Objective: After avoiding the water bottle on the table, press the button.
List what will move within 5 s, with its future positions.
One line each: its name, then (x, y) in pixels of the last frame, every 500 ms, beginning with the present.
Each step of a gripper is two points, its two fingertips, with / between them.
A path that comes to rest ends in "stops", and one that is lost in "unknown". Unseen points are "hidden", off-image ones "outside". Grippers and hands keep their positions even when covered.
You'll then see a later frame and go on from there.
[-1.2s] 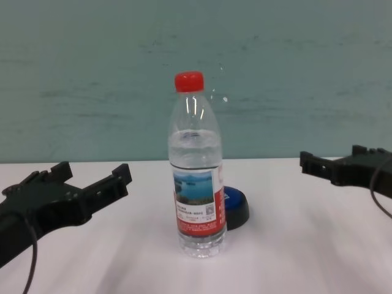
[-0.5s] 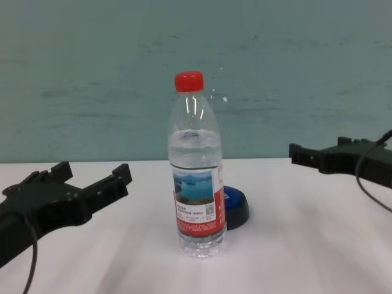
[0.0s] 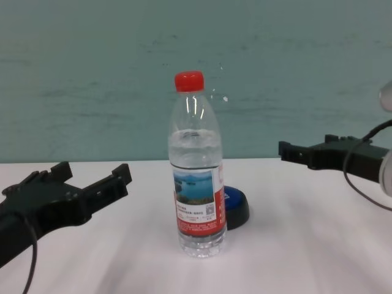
robot's right gripper: (281, 134)/(326, 129) (269, 137)/(311, 132) (257, 140)/(298, 135) (246, 142)/(286, 137) (237, 149)/(276, 144) (233, 161)/(272, 155) (233, 168)/(271, 163) (232, 174)/(270, 169) (231, 174)/(270, 169) (236, 162)/(276, 157) (252, 151)/(293, 145)

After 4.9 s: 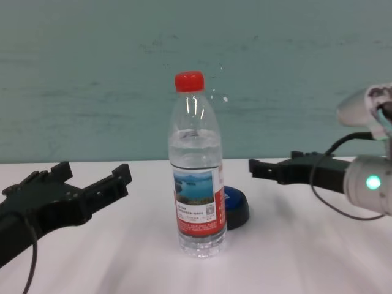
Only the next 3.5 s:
robot's right gripper: (248, 153)/(289, 147) (266, 147)/(309, 141) (275, 145)/(322, 139) (271, 149)/(320, 143) (258, 159)/(310, 152) (249, 170)/(302, 162) (246, 174)/(299, 166) (247, 173)/(299, 165)

